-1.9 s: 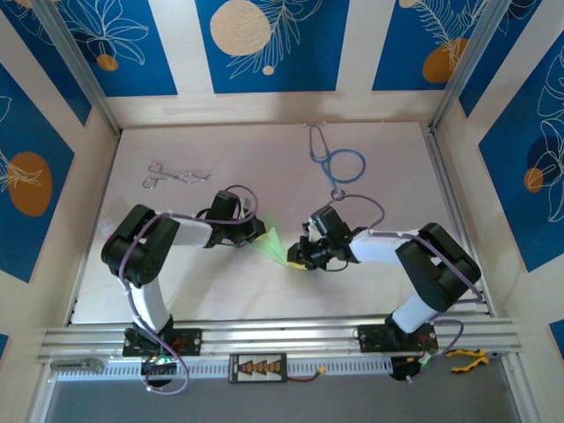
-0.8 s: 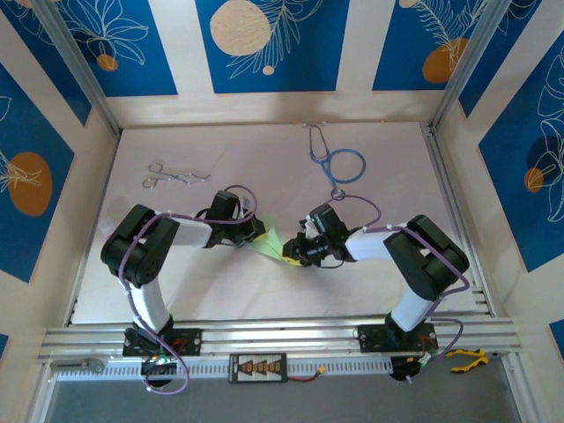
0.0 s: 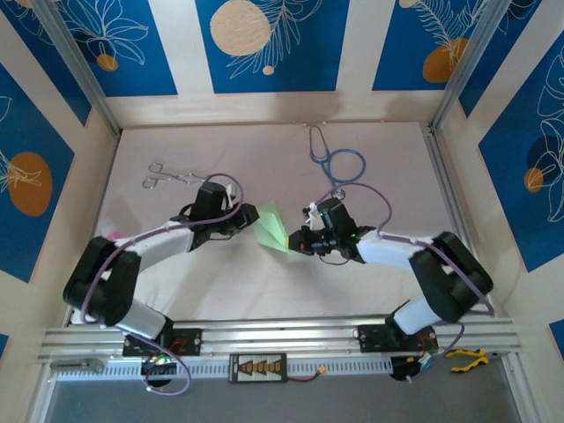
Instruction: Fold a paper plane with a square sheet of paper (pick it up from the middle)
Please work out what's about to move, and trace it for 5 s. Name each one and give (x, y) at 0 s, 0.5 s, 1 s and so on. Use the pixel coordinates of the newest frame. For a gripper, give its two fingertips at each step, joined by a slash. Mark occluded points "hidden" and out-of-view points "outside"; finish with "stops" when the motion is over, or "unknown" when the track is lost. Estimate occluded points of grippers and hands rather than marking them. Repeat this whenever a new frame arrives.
light green folded paper: (271, 229) (289, 202) (298, 207) (292, 222) (284, 232) stops
robot's left gripper: (253, 218)/(258, 215) (231, 210)/(237, 206) (227, 214)/(234, 210) (223, 215)/(230, 211) (212, 216)/(220, 211) (222, 219)/(227, 216) (245, 224)/(246, 223) (273, 230)/(273, 229) (279, 239)/(279, 239) (273, 240)/(273, 240) (262, 237)/(263, 237)
robot's right gripper: (287, 245)/(287, 245) (310, 231)/(310, 231) (322, 231)/(322, 231) (300, 247)/(300, 247) (283, 253)/(291, 248) (286, 247)/(286, 247) (284, 253)/(284, 253) stops

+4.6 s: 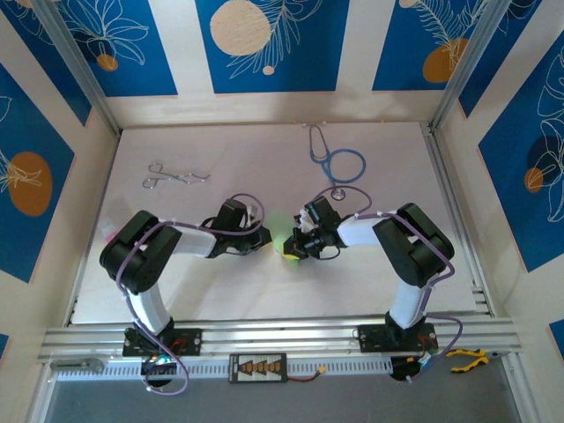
robot's left gripper: (270, 239)/(271, 239) (266, 235)/(266, 235) (278, 246)/(278, 246) (272, 242)/(272, 241) (256, 235)/(257, 234) (258, 225)/(260, 223) (279, 238)/(281, 237) (278, 236)/(279, 235) (277, 239)/(278, 238) (273, 245)/(273, 245) (275, 245)/(275, 245)
robot's right gripper: (284, 255)/(284, 255) (283, 254)/(284, 255) (283, 254)/(283, 255) (282, 254)/(282, 254) (281, 254)/(282, 254) (283, 248)/(285, 250) (293, 252)/(294, 253) (286, 255)/(286, 256) (288, 243)/(291, 246) (300, 239)/(307, 245) (293, 241)/(300, 247)

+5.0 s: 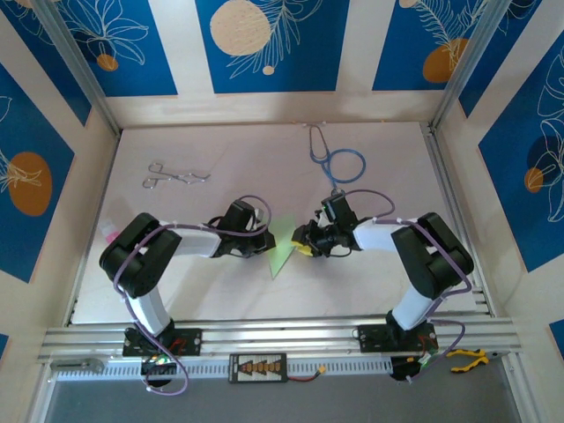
light green folded paper: (281, 243) (282, 243) (283, 243) (288, 239) (287, 241) (292, 241) (292, 241) (292, 241) (298, 239) (302, 238) (305, 237)
robot's left gripper: (275, 245)/(275, 245) (276, 246)/(276, 246) (276, 246)/(276, 246) (276, 239)/(278, 237) (280, 246)/(281, 246) (283, 248)/(283, 248) (283, 248)/(283, 248) (283, 247)/(287, 245) (288, 247)/(297, 248) (288, 254)/(299, 263) (289, 254)/(296, 261)
robot's right gripper: (293, 241)/(300, 247) (292, 237)/(297, 242) (294, 237)/(294, 238) (303, 239)/(303, 240) (303, 241)/(303, 241) (303, 240)/(305, 243) (301, 235)/(303, 239) (302, 237)/(302, 237) (310, 234)/(310, 234) stops

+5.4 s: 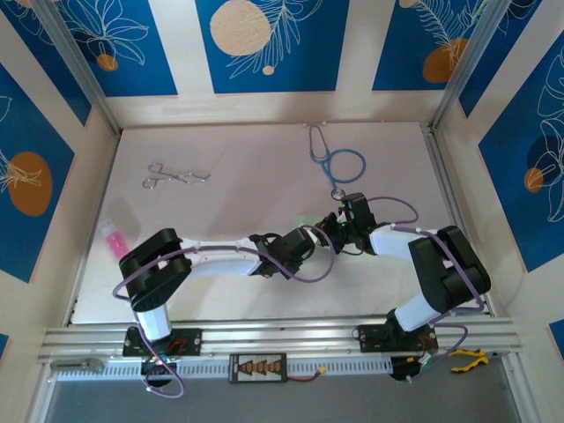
light green folded paper: (305, 237) (305, 237) (306, 237) (306, 237) (305, 236) (302, 237) (300, 239) (297, 239) stops
robot's right gripper: (311, 234)/(311, 234) (311, 235)/(311, 235) (323, 226)/(328, 232) (333, 235)/(338, 241) (331, 235)/(335, 240) (318, 236)/(320, 238) (305, 239)/(306, 240) (302, 238)/(303, 238) (297, 235)/(298, 236) stops

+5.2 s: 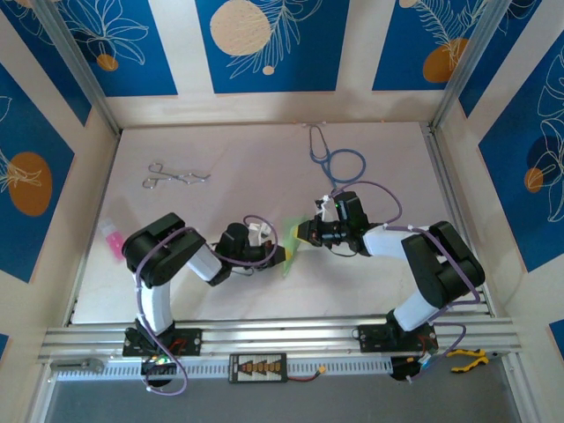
robot's left gripper: (289, 255)/(289, 255) (289, 255)/(289, 254) (288, 254)/(288, 254) (288, 255)/(288, 255) (288, 254)/(288, 254) (287, 254)/(287, 254) (288, 257)/(291, 256) (284, 261)/(286, 261) (282, 264)/(285, 264) (282, 269)/(284, 268) (281, 273)/(283, 273)

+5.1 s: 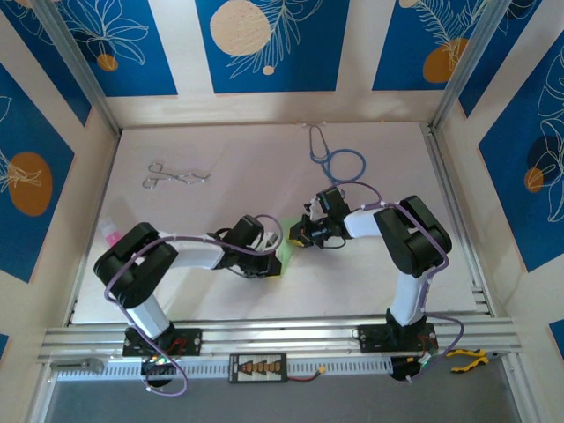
robot's left gripper: (281, 275)/(281, 275) (275, 275)/(280, 275) (295, 252)/(295, 252) (290, 256)/(290, 256) (287, 259)/(287, 259) (286, 267)/(286, 267) stops
robot's right gripper: (289, 239)/(290, 240) (289, 239)/(290, 240) (289, 239)/(290, 240) (288, 239)/(289, 240) (292, 241)/(293, 242) (302, 235)/(303, 236) (290, 246)/(291, 246) (302, 239)/(302, 239) (315, 230)/(316, 230) (298, 235)/(299, 235) (300, 244)/(300, 244)

